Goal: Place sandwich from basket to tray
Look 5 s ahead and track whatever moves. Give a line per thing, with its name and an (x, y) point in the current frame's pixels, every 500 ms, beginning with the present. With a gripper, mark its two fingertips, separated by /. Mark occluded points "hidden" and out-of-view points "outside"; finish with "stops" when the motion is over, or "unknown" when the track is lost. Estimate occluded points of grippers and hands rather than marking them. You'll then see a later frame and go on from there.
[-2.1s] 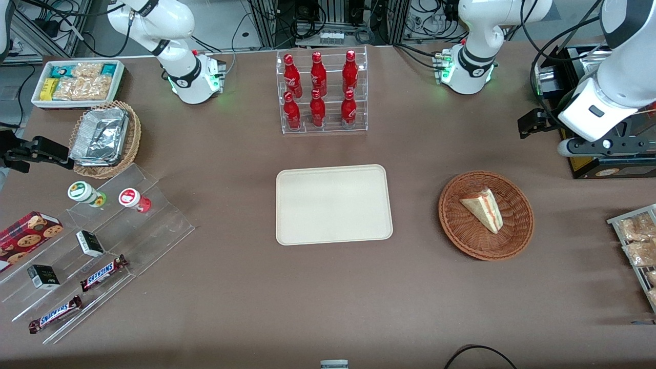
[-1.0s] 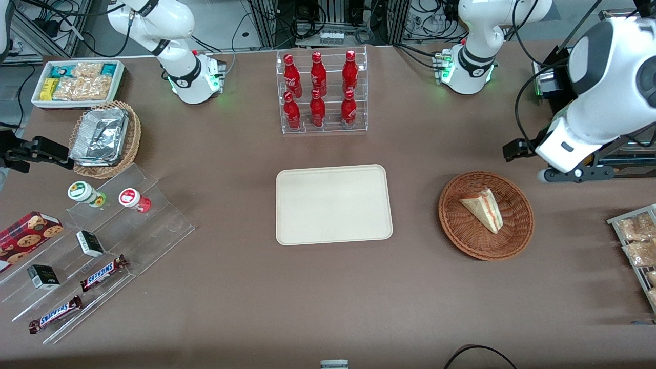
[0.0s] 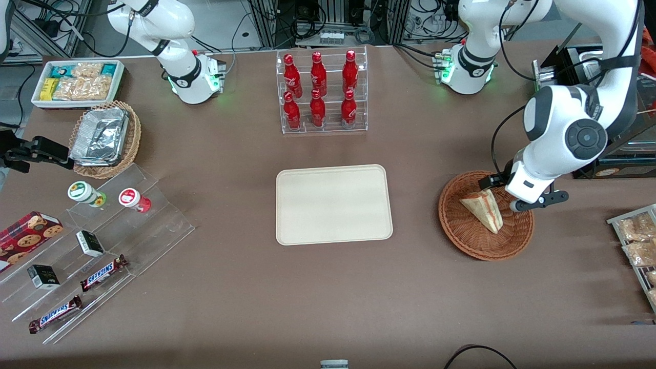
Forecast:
wrapped triangular sandwich: (484, 209) (484, 209) (484, 209) (484, 209) (484, 209) (485, 207) (476, 205) (436, 206) (393, 204) (367, 202) (341, 200)
gripper: (484, 188)/(514, 180) (481, 202)/(504, 184) (478, 206)/(498, 189) (473, 208)/(494, 191) (474, 206)/(488, 194) (479, 200)/(484, 196) (479, 198)/(484, 194) (429, 191)/(434, 189) (381, 185)/(385, 183) (349, 185)/(353, 184) (336, 186)/(340, 186)

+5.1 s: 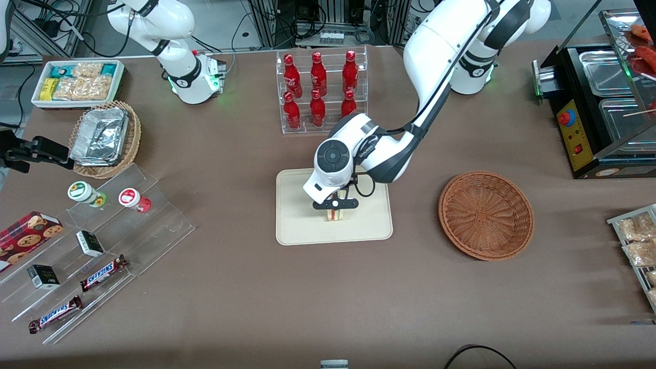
gripper: (333, 186)/(338, 186) (334, 187)/(338, 187) (334, 188)/(338, 188) (332, 190)/(337, 189) (326, 191)/(347, 189) (321, 191)/(348, 188) (321, 177)/(351, 175) (348, 175)/(381, 176) (397, 171)/(433, 174) (450, 176)/(488, 177) (481, 180)/(520, 179)

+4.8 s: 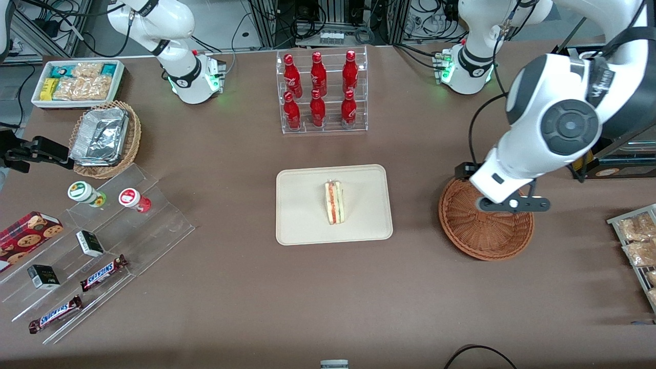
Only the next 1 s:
gripper: (465, 178)/(504, 178) (510, 169)/(548, 167) (519, 146)/(559, 144)

